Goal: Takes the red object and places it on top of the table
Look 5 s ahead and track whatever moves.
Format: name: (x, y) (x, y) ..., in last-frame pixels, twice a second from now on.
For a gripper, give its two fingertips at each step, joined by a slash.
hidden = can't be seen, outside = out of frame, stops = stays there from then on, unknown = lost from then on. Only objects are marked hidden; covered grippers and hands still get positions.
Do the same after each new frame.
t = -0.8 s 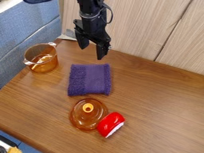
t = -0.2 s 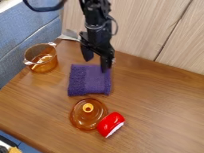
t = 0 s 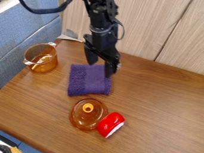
red and white toy sushi: (111, 125) (111, 125) (113, 127) (112, 126) (116, 117) (127, 96) (138, 74) (139, 73) (140, 71) stops
black robot gripper: (92, 64)/(108, 77) (104, 98)/(120, 119) (108, 119)/(121, 140) (107, 121)/(118, 138) (110, 115)/(121, 128) (121, 95)/(132, 106) (131, 74)/(143, 85) (132, 72)/(144, 82) (133, 70)/(145, 80) (132, 65)/(146, 76) (131, 58)/(146, 71)

